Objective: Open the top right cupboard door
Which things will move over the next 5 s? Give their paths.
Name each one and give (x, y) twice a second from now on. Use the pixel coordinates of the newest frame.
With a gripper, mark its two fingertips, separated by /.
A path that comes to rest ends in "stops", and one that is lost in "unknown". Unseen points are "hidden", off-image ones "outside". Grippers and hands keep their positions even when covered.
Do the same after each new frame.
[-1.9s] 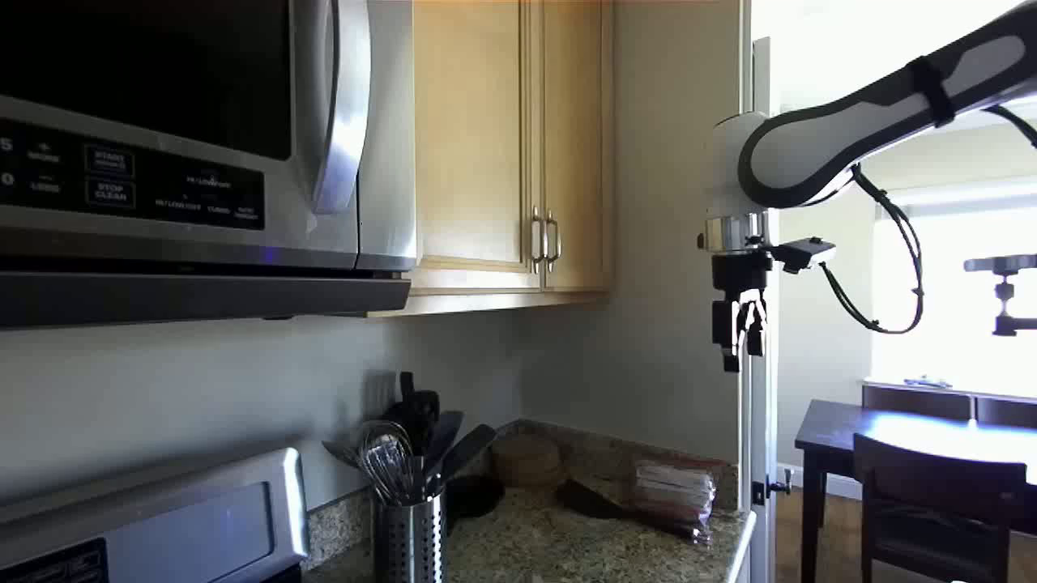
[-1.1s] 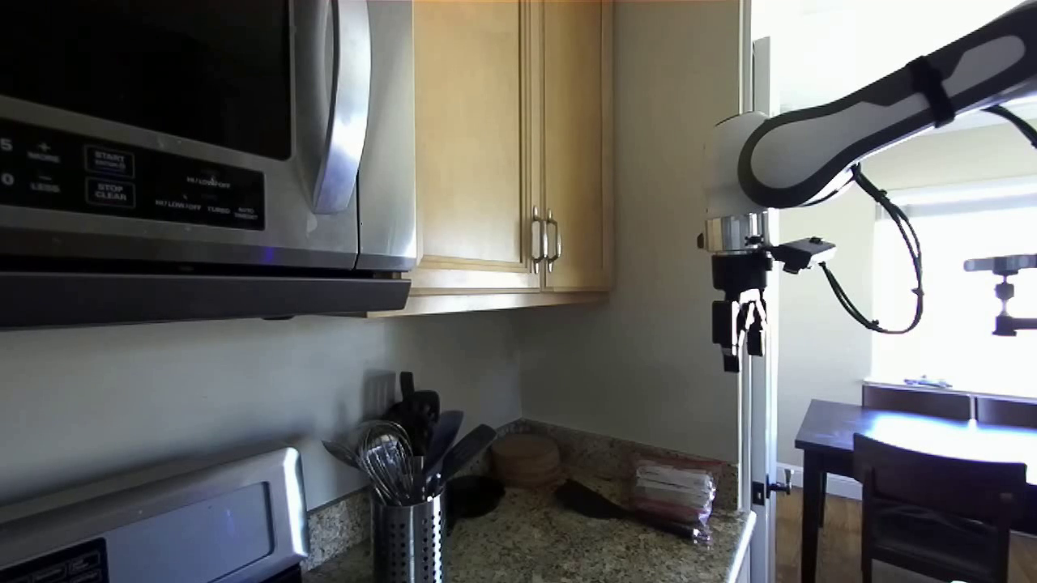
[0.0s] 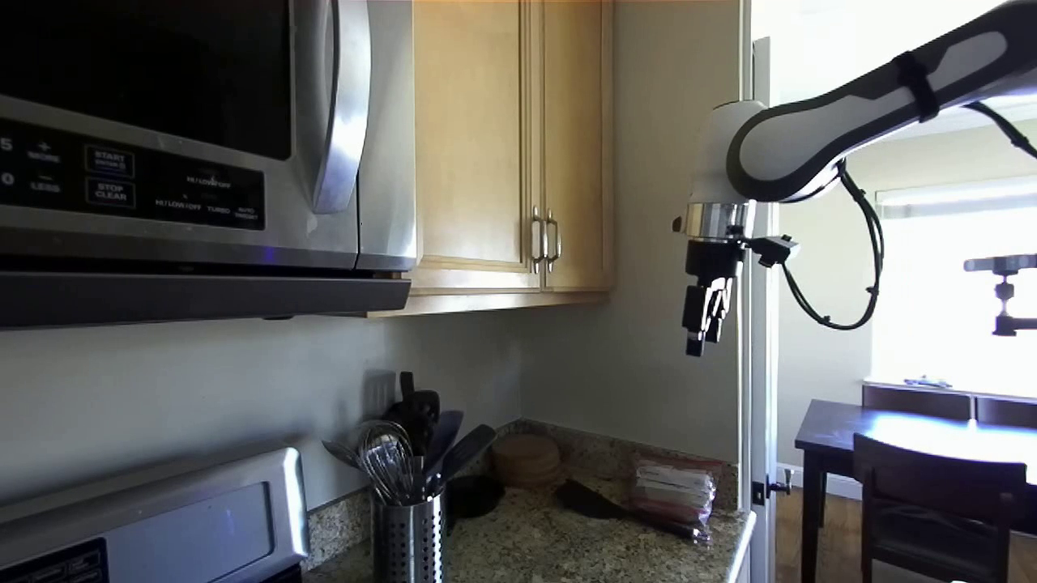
gripper: (706, 340)/(691, 353) (663, 321)/(650, 330) (641, 306)/(621, 312) (634, 300)/(614, 306) (608, 270)/(586, 274) (588, 257)/(563, 257) (575, 244)/(555, 240) (564, 251)/(546, 246) (554, 249)/(546, 246) stops

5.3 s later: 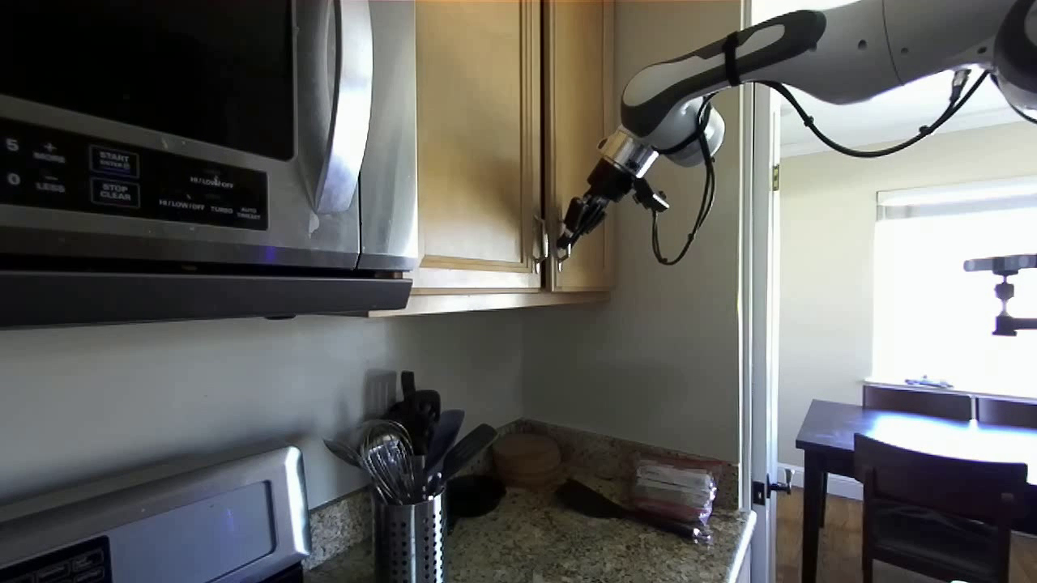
wooden cupboard door: (578, 144) (606, 144) (633, 144) (658, 144) (654, 144) stops
gripper: (565, 249)/(561, 248) (591, 248)/(588, 248) (637, 249)/(634, 248) (708, 250)/(705, 250) (740, 263)/(732, 270) (722, 279)/(718, 290) (709, 283)/(716, 293) (733, 252)/(738, 263) (711, 239)/(717, 244) (659, 237)/(662, 242) (619, 238)/(615, 243)

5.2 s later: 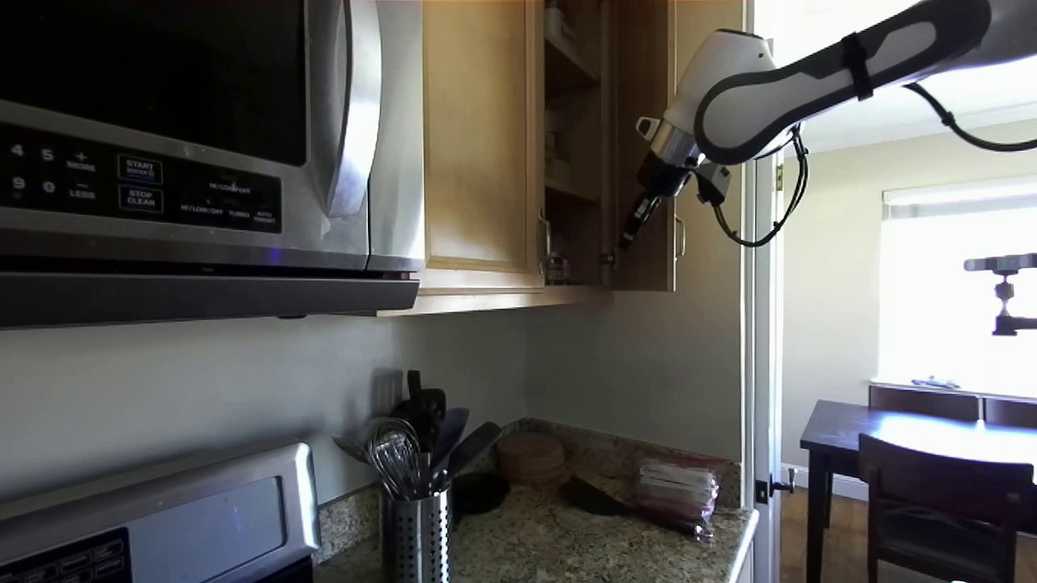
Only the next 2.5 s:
wooden cupboard door: (646, 144) (654, 144) (667, 144) (684, 144) (694, 144) (698, 144)
gripper: (622, 245)/(620, 247) (645, 256)/(644, 258) (665, 273)/(663, 275) (692, 278)/(690, 281) (676, 285)/(670, 293) (659, 298)/(646, 308)

